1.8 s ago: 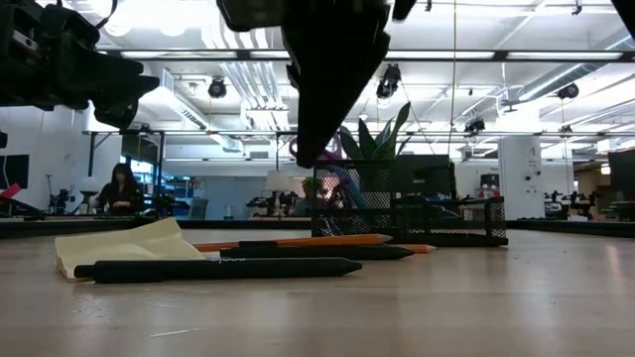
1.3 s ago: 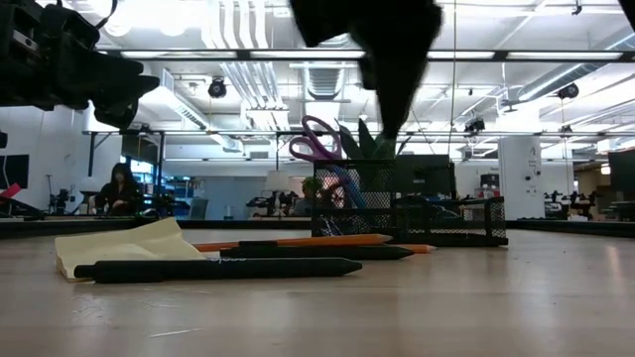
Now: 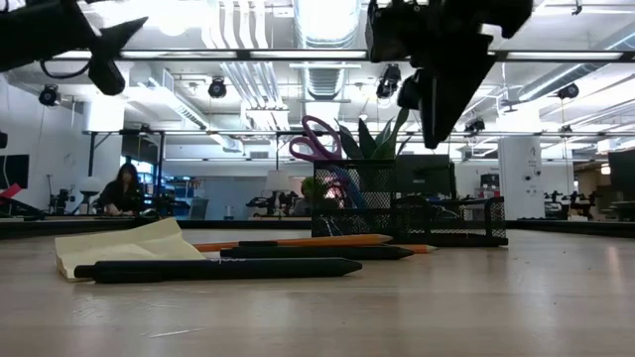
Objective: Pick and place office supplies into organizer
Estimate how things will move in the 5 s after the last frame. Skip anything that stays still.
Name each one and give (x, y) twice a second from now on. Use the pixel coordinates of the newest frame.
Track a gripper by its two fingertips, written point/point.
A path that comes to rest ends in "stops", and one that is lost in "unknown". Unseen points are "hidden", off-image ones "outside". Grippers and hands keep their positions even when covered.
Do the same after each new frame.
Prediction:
yellow sticky note pad: (129, 251) (129, 251) (129, 251) (129, 251) (129, 251) (129, 251) (135, 251) (142, 250) (189, 152) (230, 63) (252, 6)
black pen: (218, 269) (218, 269) (218, 269) (218, 269) (218, 269) (218, 269) (216, 270) (213, 270) (198, 276) (187, 281) (187, 281)
robot's left gripper: (154, 18)/outside (171, 80)/(167, 66) (123, 92)/(123, 92) (88, 148)/(84, 138) (86, 171)/(74, 145) (114, 220)/(103, 201) (127, 252)/(119, 237) (150, 254)/(141, 240) (167, 221)/(167, 221) (243, 56)/(243, 56) outside
robot's right gripper: (439, 139)/(432, 146) (445, 211)/(436, 214) (395, 174)/(391, 175) (313, 134)/(308, 141) (261, 154)/(264, 152) (329, 154)/(331, 146) (337, 137)/(342, 132) (341, 143)/(346, 137) (425, 141)/(430, 136) (406, 60)/(438, 79) outside

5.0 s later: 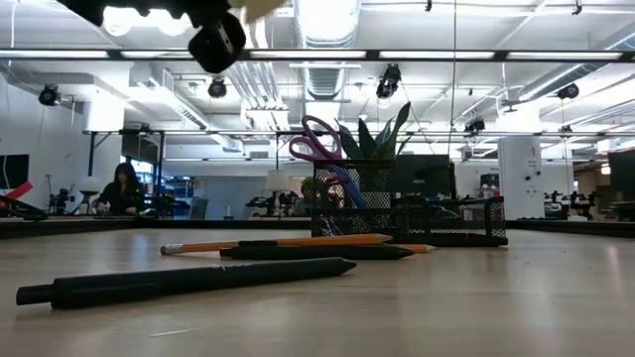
yellow sticky note pad: (253, 2) (293, 20) (319, 21) (339, 31) (358, 62) (443, 140) (435, 178) (429, 200) (453, 212) (454, 230) (454, 230)
robot's left gripper: outside (290, 18)/(290, 18) (310, 22)/(310, 22) (322, 16)/(322, 16) (304, 30)/(303, 22) (259, 89)/(257, 76) (252, 98)/(250, 86) (253, 96)/(251, 85) (251, 101)/(249, 89) (218, 131)/(212, 121) (192, 152)/(185, 140)
robot's right gripper: outside outside outside/(374, 10) outside/(371, 14) (389, 35)/(390, 35) (465, 116)/(466, 116) (447, 155)/(447, 155) (438, 192)/(438, 192) (459, 195)/(485, 200) (388, 114)/(385, 122) (430, 205)/(430, 204)

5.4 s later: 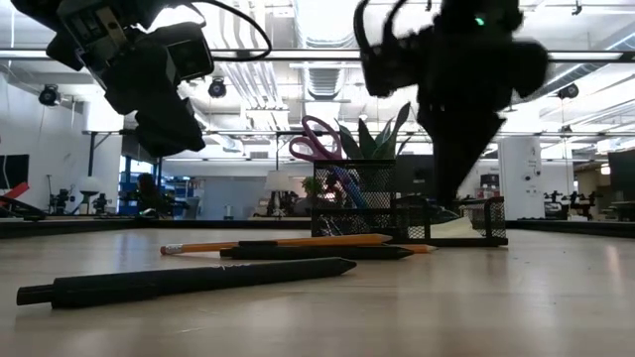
orange pencil: (330, 248) (330, 248) (330, 249) (326, 238) (321, 234) (319, 234) (319, 234) (321, 231) (325, 228) (322, 200) (319, 165)
robot's left gripper: (202, 142)/(195, 129) (205, 143)/(198, 131) (205, 143)/(198, 131) (208, 144)/(200, 133) (219, 195)/(210, 187) (231, 210)/(224, 208) (223, 227)/(216, 225) (229, 224)/(225, 223) (226, 220)/(224, 220) (248, 101)/(247, 101) (253, 89)/(253, 90)
robot's right gripper: (440, 206)/(440, 206) (423, 233)/(423, 233) (427, 245)/(427, 245) (425, 251)/(424, 251) (419, 250)/(419, 250) (414, 250)/(414, 250) (414, 250)/(414, 250) (414, 250)/(414, 250) (403, 225)/(403, 225) (423, 93)/(423, 93) (431, 54)/(432, 54)

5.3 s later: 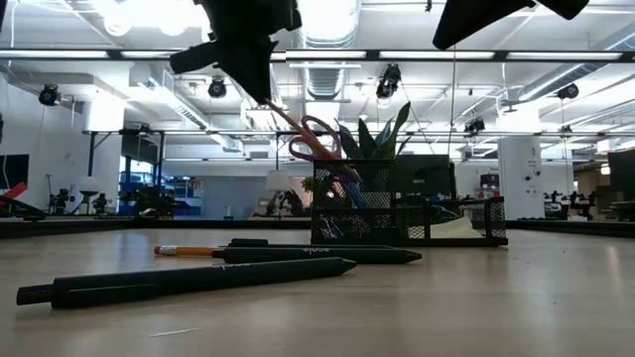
orange pencil: (316, 145) (324, 151) (327, 164) stops
orange pencil: (271, 252) (271, 252) (271, 252) (271, 252) (271, 252) (271, 252) (271, 252) (268, 244) (263, 233) (261, 227) (261, 227)
robot's left gripper: (268, 100)/(267, 100) (286, 103)/(282, 105) (277, 84)/(270, 90) (187, 153)/(179, 146) (157, 181)/(157, 181) (157, 215)/(154, 214) (172, 232)/(169, 231) (176, 218)/(173, 217) (178, 206)/(175, 204) (180, 200)/(164, 189) (164, 206)/(144, 192)
robot's right gripper: (437, 48)/(437, 48) (439, 49)/(439, 50) (450, 69)/(450, 69) (436, 166)/(436, 166) (380, 154)/(380, 155) (381, 217)/(383, 219) (375, 240)/(377, 241) (377, 251)/(379, 251) stops

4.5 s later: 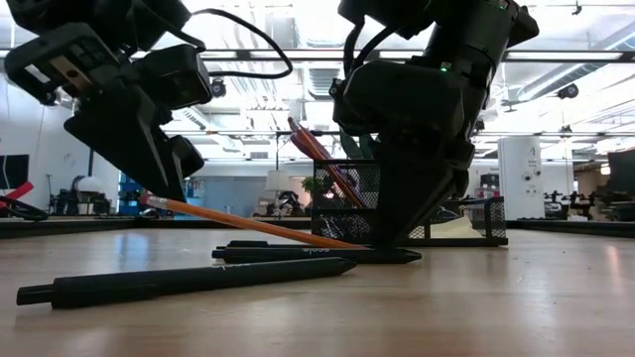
orange pencil: (261, 227) (261, 227) (261, 227) (261, 227) (261, 227) (261, 237) (268, 221) (283, 92) (297, 104) (324, 139) (338, 165)
robot's left gripper: (180, 200)/(164, 189) (164, 206)/(144, 192) (178, 217)/(162, 205) (181, 210)/(167, 201) (169, 210)/(160, 206) (162, 227)/(161, 227) (170, 207)/(169, 207) (218, 82)/(218, 82) (245, 72)/(245, 73) (285, 100)/(284, 100) (308, 102)/(301, 107)
robot's right gripper: (379, 253)/(381, 254) (379, 253)/(381, 254) (379, 253)/(380, 254) (378, 253)/(380, 253) (376, 252)/(378, 252) (376, 252)/(378, 252) (356, 197)/(359, 198) (390, 37)/(393, 37) outside outside outside

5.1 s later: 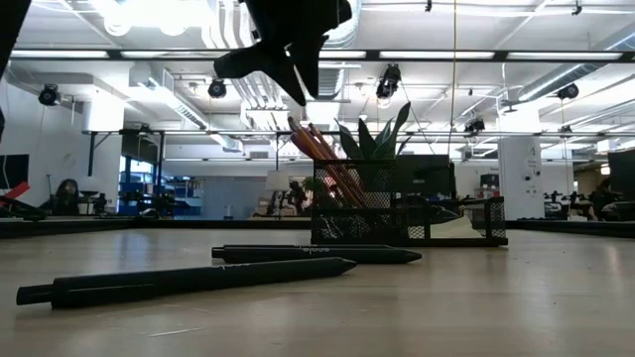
robot's left gripper: (313, 97)/(305, 103) (245, 84)/(234, 82) (174, 127)/(161, 110) (177, 170)/(168, 156) (191, 198)/(181, 186) (194, 197)/(185, 185) (196, 196)/(187, 184) (216, 201)/(202, 196) (240, 223)/(231, 224) (242, 239)/(231, 242) (252, 248)/(249, 249)
robot's right gripper: outside outside (418, 80)/(418, 82) (410, 191)/(406, 190) (387, 228)/(384, 226) (384, 245)/(383, 244) (382, 256)/(381, 255) stops

